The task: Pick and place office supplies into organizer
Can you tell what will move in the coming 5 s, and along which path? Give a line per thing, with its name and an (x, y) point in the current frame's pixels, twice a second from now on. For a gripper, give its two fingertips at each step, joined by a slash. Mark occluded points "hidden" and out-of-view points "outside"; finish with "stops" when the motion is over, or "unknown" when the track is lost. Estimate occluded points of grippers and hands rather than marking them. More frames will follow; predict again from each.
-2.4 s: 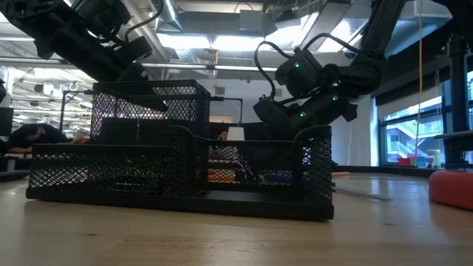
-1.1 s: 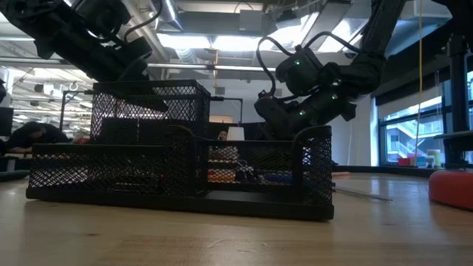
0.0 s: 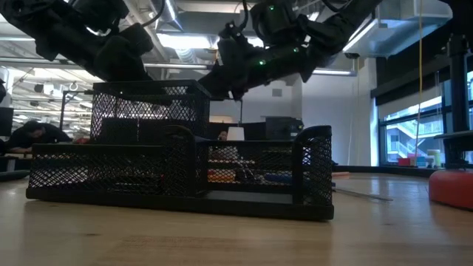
black binder clip: (187, 97) (181, 78) (181, 74) (181, 74) (182, 74) (182, 74) (182, 71) (181, 61) (180, 51) (161, 43) (142, 35)
robot's left gripper: (171, 104)/(170, 100) (179, 89)/(179, 83) (182, 82)/(182, 76) (184, 84)/(183, 82) (185, 83)/(184, 82) (185, 82)/(185, 82) (185, 82)/(185, 81) (182, 85)/(181, 84) (179, 60)/(179, 59) (147, 13)/(145, 12) (132, 10)/(128, 10)
robot's right gripper: (188, 90)/(188, 90) (180, 65)/(180, 65) (179, 64)/(179, 64) (179, 64)/(180, 64) (180, 64)/(180, 64) (178, 63)/(181, 67) (185, 60)/(192, 63) (215, 83)/(221, 86) (235, 98)/(240, 103) stops

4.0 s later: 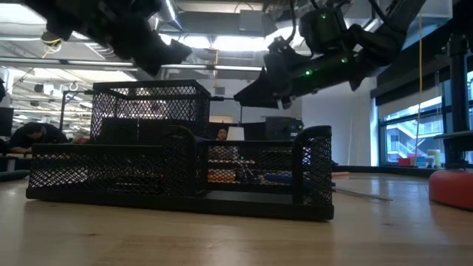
black mesh desk organizer: (176, 162) (176, 162) (176, 162) (176, 162) (176, 162) (176, 162) (176, 162) (179, 162) (183, 162) (188, 162) (188, 162)
black binder clip: (180, 51) (161, 43) (142, 35) (119, 28) (96, 30) (93, 56) (109, 104) (106, 122) (107, 139) stops
robot's left gripper: (179, 60)/(179, 59) (147, 13)/(145, 12) (132, 10)/(128, 10) (120, 48)/(117, 49) (96, 29)/(93, 30) (91, 64)/(87, 64) (111, 111)/(107, 111) (105, 138)/(101, 138) (107, 140)/(103, 140) (105, 143)/(100, 144) (110, 143)/(95, 144)
robot's right gripper: (235, 98)/(240, 103) (234, 97)/(240, 102) (236, 100)/(242, 105) (238, 107)/(244, 112) (238, 109)/(245, 114) (241, 115)/(247, 120) (246, 123)/(252, 128) stops

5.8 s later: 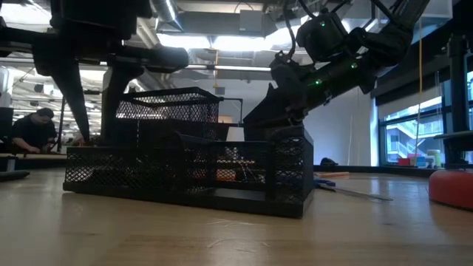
robot's left gripper: (104, 138)/(90, 139) (109, 104)/(96, 104) (122, 67)/(119, 63) (100, 97)/(105, 93) (74, 128)/(88, 130) (35, 126)/(45, 131) (34, 142)/(46, 144) (27, 153)/(43, 154) outside/(18, 182) outside/(12, 182) (3, 184)/(11, 185)

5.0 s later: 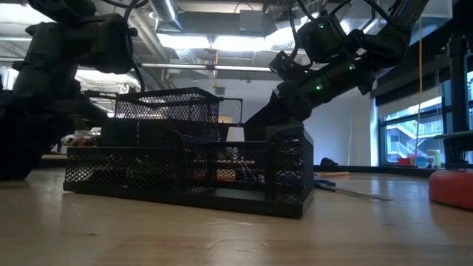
black marker pen: (10, 176) (25, 174) (84, 133) (142, 92) (182, 43) (186, 60) (187, 93) (184, 112) (180, 125) stops
robot's left gripper: (3, 184)/(11, 185) (47, 175)/(51, 175) (103, 153)/(106, 152) (173, 85)/(176, 83) (211, 10)/(213, 5) (222, 16)/(222, 10) (226, 64)/(225, 59) (215, 90)/(213, 86) (209, 99)/(207, 94) (210, 81)/(206, 70) (222, 84)/(226, 72)

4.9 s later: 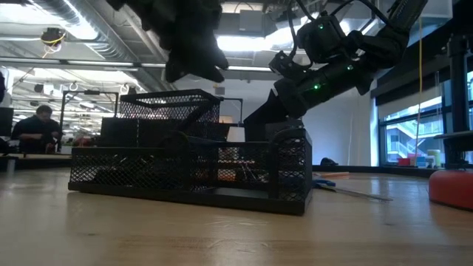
black binder clip: (111, 176) (111, 176) (111, 176) (111, 176) (111, 176) (110, 176) (102, 176) (95, 177) stops
black binder clip: (245, 176) (245, 176) (245, 176) (245, 176) (245, 176) (245, 176) (244, 176) (242, 172) (238, 134) (221, 76) (192, 58)
robot's left gripper: (221, 80)/(225, 69) (233, 105)/(236, 94) (244, 141)/(248, 131) (241, 162)/(246, 153) (242, 164)/(246, 157) (243, 162)/(245, 159) (242, 168)/(243, 166) (244, 170)/(245, 169) (242, 126)/(242, 126) (223, 50)/(223, 50) (195, 20)/(195, 20)
robot's right gripper: (245, 123)/(249, 123) (250, 131)/(254, 131) (250, 131)/(255, 132) (250, 131)/(255, 132) (250, 131)/(254, 131) (250, 131)/(254, 131) (250, 131)/(254, 131) (251, 132)/(254, 131) (251, 132)/(255, 132) stops

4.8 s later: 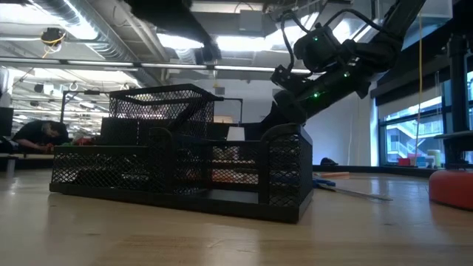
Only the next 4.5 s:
black binder clip: (95, 177) (95, 177) (95, 177) (104, 175) (105, 176) (101, 176) stops
black binder clip: (208, 54) (168, 63) (140, 126) (144, 148) (143, 157) (139, 170) (137, 177) stops
robot's left gripper: (208, 41)/(208, 41) (169, 20)/(168, 20) (139, 111)/(138, 111) (145, 147)/(144, 147) (136, 157)/(135, 157) (143, 143)/(135, 145) (143, 100)/(129, 95) (185, 35)/(182, 31) (192, 87)/(190, 88) (202, 99)/(200, 97)

